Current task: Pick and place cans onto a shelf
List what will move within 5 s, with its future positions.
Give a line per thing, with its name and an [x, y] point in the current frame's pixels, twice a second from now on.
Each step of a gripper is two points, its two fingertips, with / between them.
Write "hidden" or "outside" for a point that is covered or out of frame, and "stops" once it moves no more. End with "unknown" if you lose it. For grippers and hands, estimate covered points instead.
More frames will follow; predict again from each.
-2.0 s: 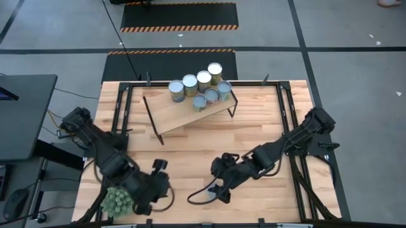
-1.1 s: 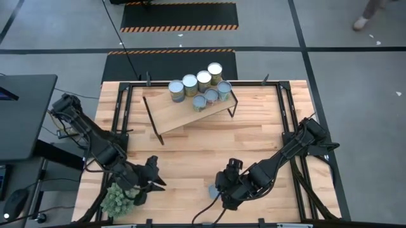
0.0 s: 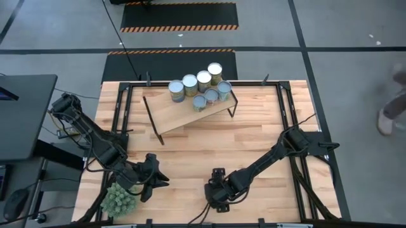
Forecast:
short blue can: hidden hidden hidden hidden [183, 157] [177, 149] [175, 133] [181, 116] hidden hidden hidden
robot's left gripper: [169, 181]/[169, 185] [168, 179]/[168, 184] [164, 164]/[164, 169] [155, 145]/[154, 150] [149, 140]/[147, 146] [144, 134]/[143, 139] [143, 129]/[142, 134] [142, 126]/[141, 132] stops
robot's right gripper: [214, 201]/[213, 183] [216, 195]/[214, 182] [209, 188]/[206, 175] [190, 171]/[191, 159] [183, 164]/[185, 151] [177, 155]/[179, 142] [172, 138]/[175, 125] [180, 120]/[185, 109] [182, 124]/[185, 112] stops

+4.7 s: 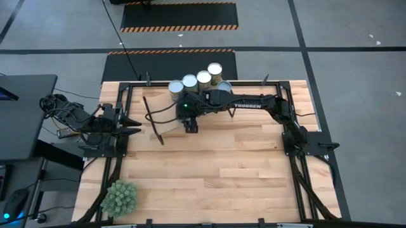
robot's right gripper: [182, 122]/[182, 109] [184, 123]/[184, 109] [184, 121]/[184, 105] [185, 118]/[187, 102] [177, 127]/[179, 111] [171, 124]/[173, 112] [176, 122]/[179, 110] [177, 121]/[180, 110] [171, 115]/[175, 103] [181, 126]/[186, 114] [196, 133]/[201, 122]

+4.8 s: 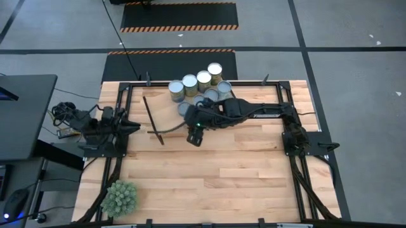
robot's left gripper: [141, 126]/[140, 128] [142, 128]/[142, 129] [142, 127]/[142, 128] [140, 119]/[140, 119] [147, 120]/[147, 120] [149, 118]/[149, 118] [151, 119]/[151, 119] [151, 114]/[151, 114] [156, 118]/[156, 119] stops
robot's right gripper: [188, 128]/[193, 117] [208, 132]/[213, 122] [228, 129]/[231, 123] [243, 125]/[246, 120] [255, 121]/[255, 119] [258, 122]/[258, 122] [265, 115]/[265, 115] [265, 112]/[265, 112] [259, 116]/[259, 116] [256, 117]/[257, 116] [256, 118]/[257, 117]

